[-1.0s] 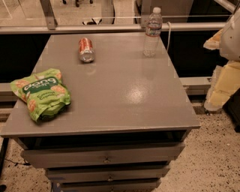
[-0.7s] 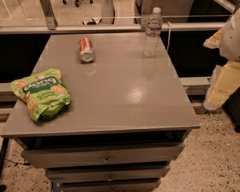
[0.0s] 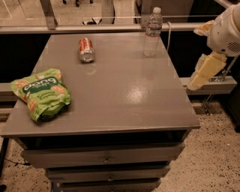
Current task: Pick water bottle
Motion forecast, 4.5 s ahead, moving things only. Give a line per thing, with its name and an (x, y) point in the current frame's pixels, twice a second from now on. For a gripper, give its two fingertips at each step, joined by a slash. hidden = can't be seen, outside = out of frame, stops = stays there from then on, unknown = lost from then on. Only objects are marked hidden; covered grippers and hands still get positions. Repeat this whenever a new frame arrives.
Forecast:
robot gripper: (191, 88)/(195, 31) (183, 73)/(193, 20) (175, 59)/(192, 9) (171, 51)/(192, 8) (167, 46)/(191, 10) (159, 46)/(181, 15) (150, 46)/(170, 19) (144, 45)/(161, 24) (143, 40)/(153, 28) (146, 35)/(155, 24)

